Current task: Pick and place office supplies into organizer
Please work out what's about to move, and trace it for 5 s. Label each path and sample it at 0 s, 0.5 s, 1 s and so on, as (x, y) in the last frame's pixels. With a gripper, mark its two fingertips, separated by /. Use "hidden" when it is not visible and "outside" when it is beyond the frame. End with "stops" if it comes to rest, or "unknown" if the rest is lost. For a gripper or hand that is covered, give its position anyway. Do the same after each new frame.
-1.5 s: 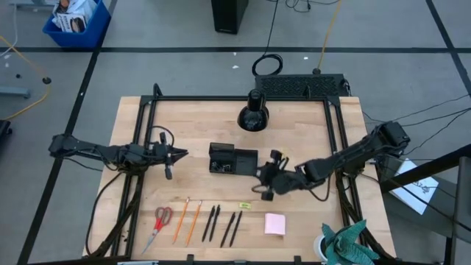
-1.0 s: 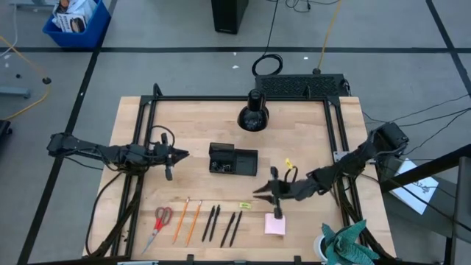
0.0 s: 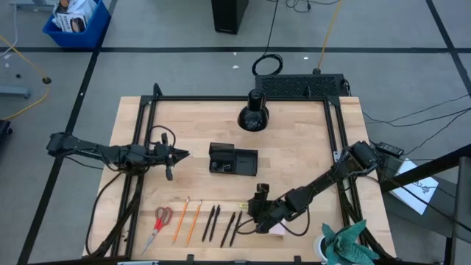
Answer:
robot's right gripper: (247, 212)/(248, 201) (247, 211)/(248, 202) (246, 210)/(247, 201) (248, 207)/(248, 206) (246, 202)/(246, 201) (246, 207)/(247, 201) (247, 208)/(250, 198) (248, 205)/(251, 196) (255, 204)/(255, 200) (253, 205)/(254, 201) (246, 201)/(246, 198)

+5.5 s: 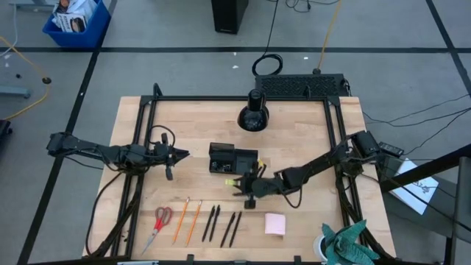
yellow-green eraser: (231, 183) (225, 171) (222, 163) stops
robot's right gripper: (233, 183)/(234, 179) (224, 171)/(225, 167) (224, 165)/(225, 162) (225, 165)/(226, 161) (224, 167)/(225, 160) (237, 183)/(237, 179) (255, 187)/(255, 187) (262, 187)/(262, 187) (268, 183)/(268, 183) (280, 166)/(280, 166) (288, 164)/(288, 164)

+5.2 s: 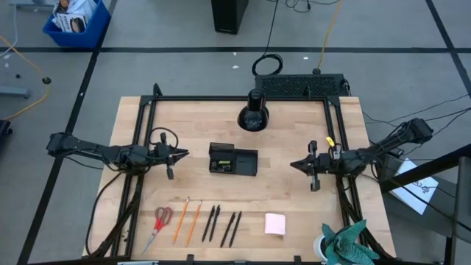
robot's left gripper: (189, 151)/(190, 153) (190, 154)/(190, 156) (192, 178)/(192, 180) (185, 193)/(185, 196) (181, 207)/(183, 208) (188, 203)/(189, 204) (186, 203)/(191, 207) (185, 204)/(192, 209) (184, 205)/(191, 209) (185, 206)/(189, 208) (191, 204)/(191, 205)

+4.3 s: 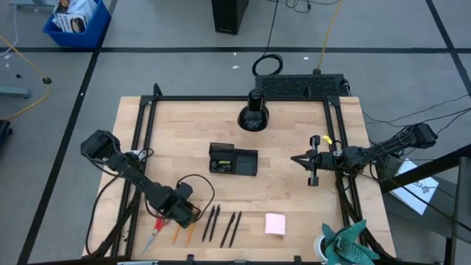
orange pencil: (182, 221) hidden hidden (194, 163) (206, 156) (224, 146) (226, 146) stops
robot's left gripper: (184, 205)/(189, 208) (187, 207)/(188, 208) (196, 197)/(197, 198) (202, 164)/(203, 165) (223, 150)/(223, 151) (232, 139)/(232, 140) (235, 138)/(235, 138) (237, 141)/(237, 142) (235, 142)/(235, 143) stops

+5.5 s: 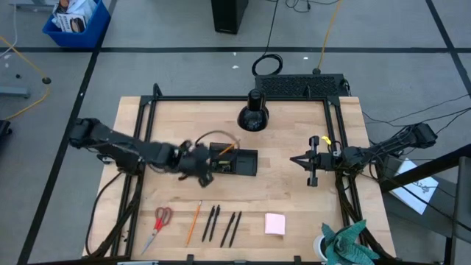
orange pencil: (194, 224) (194, 224) (195, 224) (196, 224) (197, 225) (196, 225) (191, 222) hidden hidden hidden (224, 145)
robot's left gripper: (208, 159)/(211, 164) (195, 196)/(200, 201) (198, 203)/(202, 207) (200, 212)/(204, 216) (202, 208)/(206, 212) (199, 209)/(203, 213) (202, 211)/(202, 212) (211, 202)/(211, 202) (229, 195)/(229, 197) (234, 155)/(234, 157) (236, 143)/(236, 144)

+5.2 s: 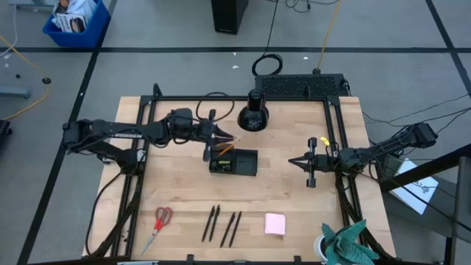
robot's left gripper: (234, 138)/(234, 139) (231, 138)/(231, 139) (232, 133)/(232, 134) (234, 142)/(234, 143) (235, 143)/(235, 144) (236, 139)/(237, 146) (226, 135)/(229, 142) (216, 180)/(220, 186) (212, 212)/(216, 217) stops

